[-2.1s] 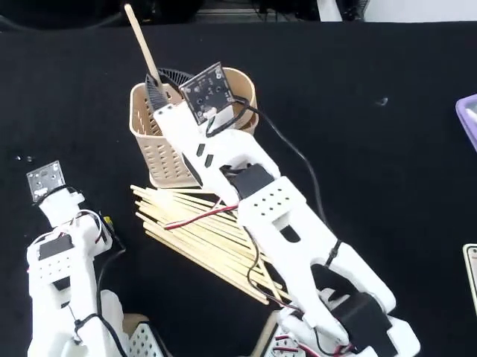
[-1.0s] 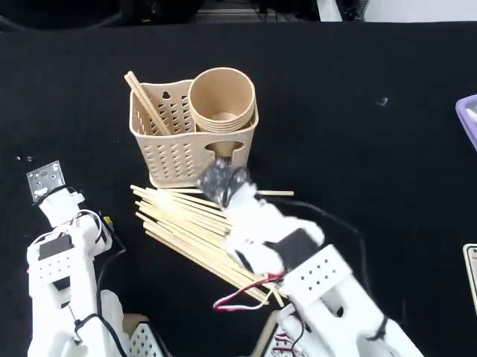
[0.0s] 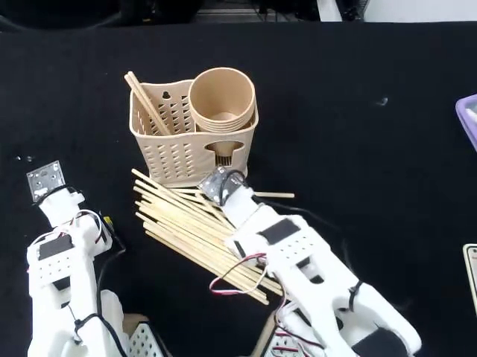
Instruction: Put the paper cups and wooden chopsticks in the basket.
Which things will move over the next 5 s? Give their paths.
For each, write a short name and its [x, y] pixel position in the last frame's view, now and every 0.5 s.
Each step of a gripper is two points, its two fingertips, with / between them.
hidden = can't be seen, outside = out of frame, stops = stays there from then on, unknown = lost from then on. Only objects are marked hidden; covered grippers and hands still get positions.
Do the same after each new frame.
wooden chopstick: [197, 248] [196, 246] [188, 252] [179, 267] [176, 274] [176, 275] [173, 274] [172, 274] [172, 273] [172, 272] [174, 265]
wooden chopstick: [227, 262] [227, 263] [232, 268] [229, 269] [223, 279] [221, 281] [221, 281] [221, 281] [220, 281] [219, 281] [221, 275]
wooden chopstick: [206, 268] [206, 268] [206, 270] [206, 271] [197, 275] [190, 286] [189, 291] stops
wooden chopstick: [205, 260] [205, 261] [205, 264] [204, 265] [203, 271] [203, 281] stops
left gripper: [83, 223]/[92, 220] [83, 223]/[92, 220] [83, 223]/[92, 220] [83, 223]/[92, 220] [83, 223]/[92, 220] [83, 223]/[92, 220] [62, 233]/[70, 228] [57, 235]/[65, 230] stops
right gripper: [236, 242]/[250, 228] [225, 253]/[237, 236] [216, 263]/[226, 246] [210, 267]/[219, 248] [197, 279]/[206, 257] [191, 287]/[199, 264] [188, 287]/[197, 266] [186, 285]/[195, 265] [187, 285]/[195, 267] [189, 284]/[196, 269] [189, 275]/[195, 262]

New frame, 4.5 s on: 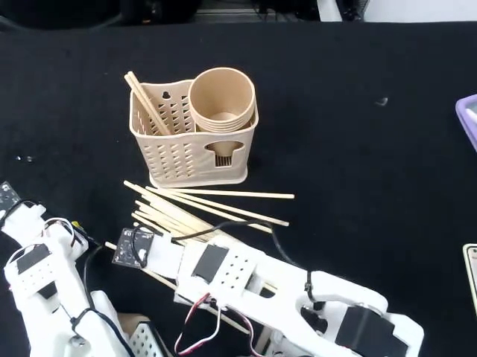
wooden chopstick: [172, 272] [174, 265] [177, 257] [179, 249] [153, 133] [137, 45] [133, 36] [138, 82] [149, 107] [151, 112] [151, 112]
wooden chopstick: [219, 281] [221, 275] [222, 268] [224, 262] [196, 181] [169, 109] [156, 89] [158, 112] stops
right gripper: [189, 284]/[196, 269] [189, 275]/[195, 262] [189, 266]/[195, 255] [189, 257]/[194, 248] [166, 159]/[174, 151] [142, 74]/[154, 67] [131, 56]/[144, 48] [139, 92]/[154, 80] [160, 176]/[178, 157] [184, 269]/[196, 247] [191, 296]/[200, 272]

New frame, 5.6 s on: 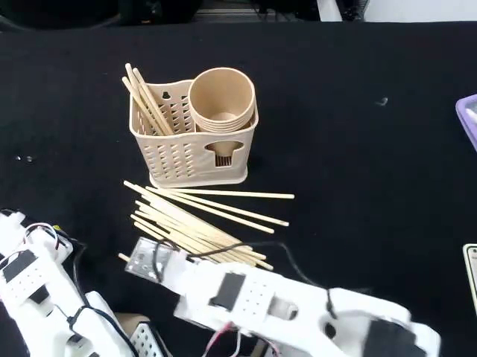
wooden chopstick: [183, 290] [183, 290] [185, 287] [180, 217] [164, 133] [159, 60] [148, 50] [155, 92] [165, 113] stops
wooden chopstick: [204, 286] [204, 286] [203, 289] [198, 226] [178, 147] [166, 74] [156, 64] [157, 100] [162, 117] stops
left gripper: [42, 242]/[50, 237] [42, 242]/[50, 237] [42, 242]/[50, 237] [43, 240]/[52, 234] [48, 236]/[57, 230] [52, 233]/[61, 228] [53, 233]/[61, 228] [53, 233]/[61, 228] [54, 232]/[62, 227] stops
right gripper: [188, 297]/[196, 275] [186, 297]/[195, 277] [190, 292]/[193, 283] [189, 228]/[195, 219] [165, 147]/[177, 135] [154, 75]/[169, 65] [149, 71]/[162, 62] [151, 92]/[169, 80] [168, 135]/[190, 120] [190, 198]/[207, 181] [212, 260]/[225, 241]

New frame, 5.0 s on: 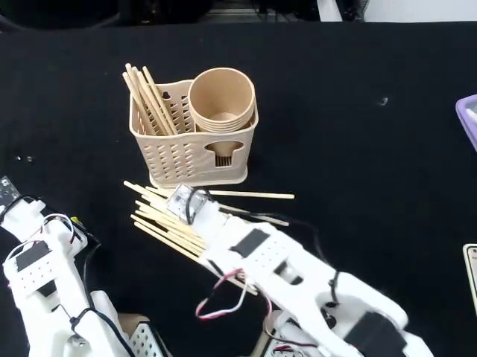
pile of wooden chopsticks: [207, 235] [203, 238] [203, 242] [203, 244] [203, 244] [203, 244] [203, 248] stops
right gripper: [212, 260]/[225, 241] [215, 262]/[223, 247] [225, 273]/[233, 258] [217, 275]/[227, 256] [204, 274]/[215, 254] [191, 271]/[199, 254] [190, 271]/[195, 260] [208, 263]/[213, 253] [205, 262]/[213, 248] [203, 261]/[212, 244] [201, 255]/[210, 239]

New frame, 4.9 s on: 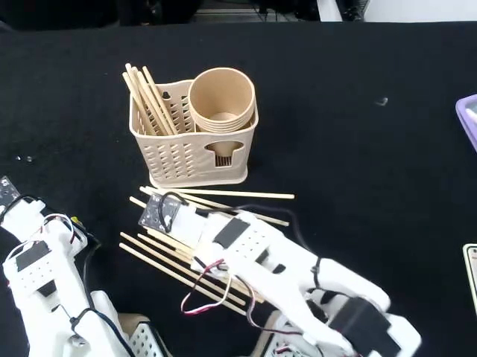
right gripper: [201, 258]/[210, 242] [200, 242]/[208, 229] [203, 245]/[209, 234] [203, 245]/[209, 234] [203, 245]/[210, 232] [203, 245]/[210, 231] [203, 245]/[210, 231] [202, 245]/[209, 232] [200, 242]/[206, 232] [203, 244]/[209, 234] [205, 247]/[210, 237]

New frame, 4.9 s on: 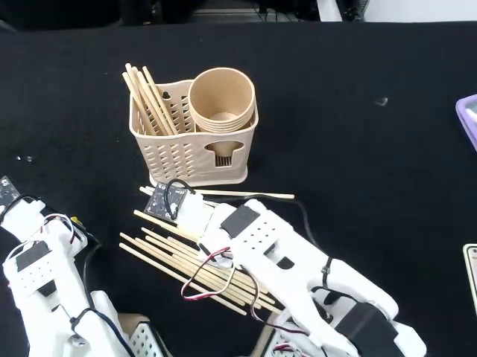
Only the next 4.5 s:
right gripper: [205, 245]/[210, 236] [205, 252]/[210, 242] [206, 259]/[211, 249] [200, 269]/[205, 259] [203, 268]/[208, 257] [212, 262]/[218, 250] [211, 261]/[219, 245] [208, 255]/[217, 237] [200, 251]/[211, 232] [196, 255]/[206, 236]

